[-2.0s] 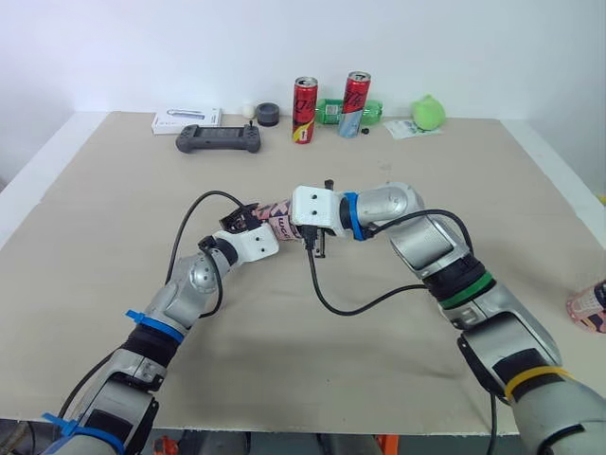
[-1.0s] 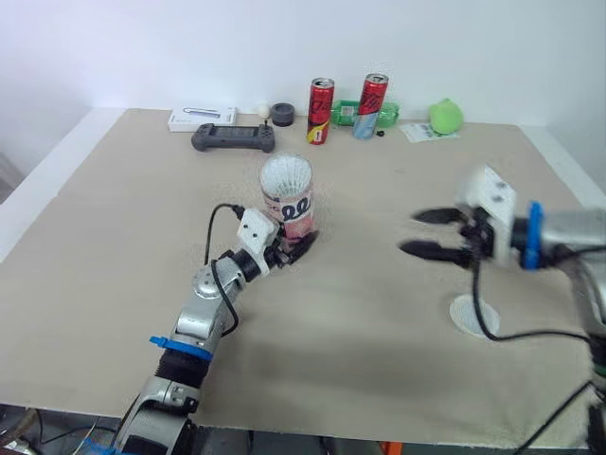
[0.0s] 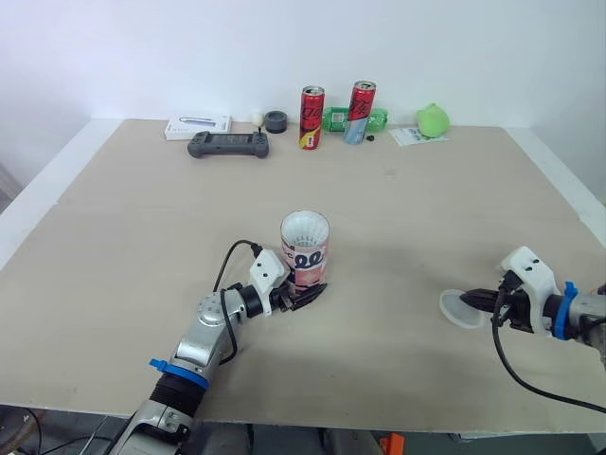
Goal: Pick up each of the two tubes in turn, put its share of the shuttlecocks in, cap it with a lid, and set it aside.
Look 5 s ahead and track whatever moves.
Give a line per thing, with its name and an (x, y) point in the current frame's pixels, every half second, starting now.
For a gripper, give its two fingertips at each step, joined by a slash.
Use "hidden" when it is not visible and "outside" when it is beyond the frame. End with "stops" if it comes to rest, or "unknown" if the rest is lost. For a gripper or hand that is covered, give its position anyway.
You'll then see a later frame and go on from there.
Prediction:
translucent white lid: (462, 309) (394, 198) (339, 213) (316, 220) (314, 222) (313, 224) (315, 223) (313, 226) (310, 226) (308, 227) (305, 229)
right gripper: (461, 295)/(459, 298) (391, 170)/(387, 178) (332, 189)/(330, 196) (306, 198)/(305, 206) (303, 202)/(302, 209) (301, 204)/(301, 211) (304, 203)/(304, 210) (302, 206)/(302, 213) (299, 206)/(298, 213) (295, 206)/(294, 212) (291, 210)/(291, 216)

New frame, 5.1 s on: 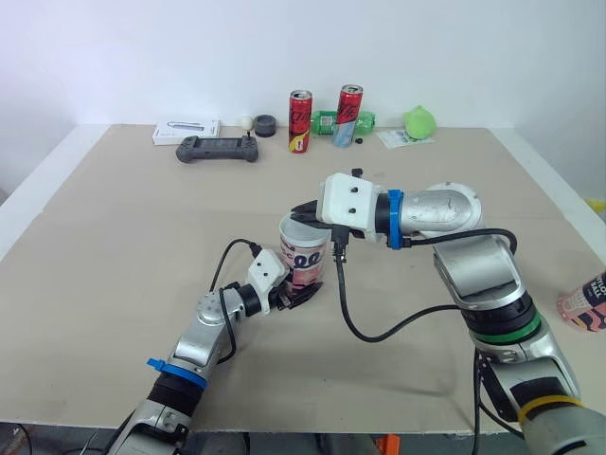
right gripper: (291, 210)/(290, 217) (288, 205)/(287, 212) (288, 200)/(287, 207) (295, 199)/(295, 206) (294, 202)/(293, 209) (292, 200)/(291, 207) (295, 201)/(294, 208) (298, 205)/(298, 212) (300, 208)/(298, 215) (297, 206)/(296, 213) (299, 202)/(297, 209)

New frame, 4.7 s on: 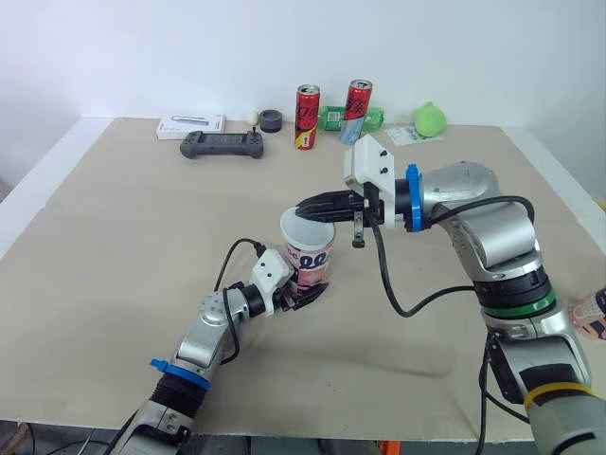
right gripper: (296, 206)/(294, 212) (300, 200)/(299, 208) (301, 202)/(300, 209) (301, 203)/(300, 211) (303, 179)/(299, 220) (300, 194)/(299, 209) (300, 207)/(300, 214) (301, 218)/(302, 224) (301, 223)/(302, 229) (302, 226)/(303, 232) (301, 231)/(302, 238)

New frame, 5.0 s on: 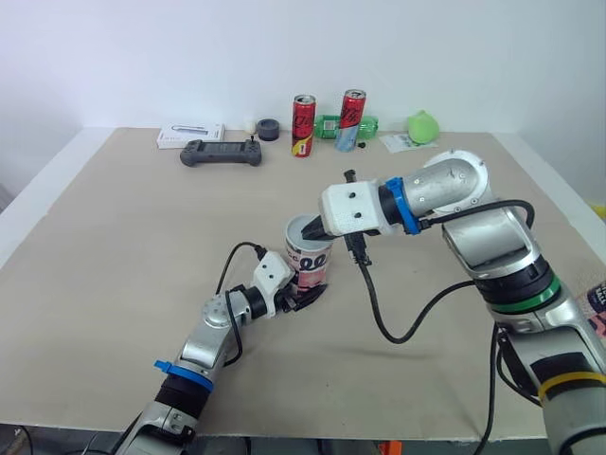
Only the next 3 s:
pink shuttlecock tube: (309, 254) (312, 255) (308, 254) (298, 247) (339, 241) (465, 241) (566, 241)
translucent white lid: (310, 232) (313, 232) (310, 231) (299, 224) (345, 215) (486, 213) (599, 210)
left gripper: (302, 266)/(328, 284) (301, 264)/(323, 290) (277, 269)/(299, 303) (248, 273)/(267, 308) (263, 261)/(285, 294) (304, 242)/(327, 277) (336, 227)/(361, 263)
right gripper: (301, 231)/(302, 238) (337, 227)/(327, 252) (349, 244)/(332, 278) (306, 258)/(287, 286) (338, 255)/(327, 276) (440, 256)/(448, 276) (521, 258)/(544, 277)

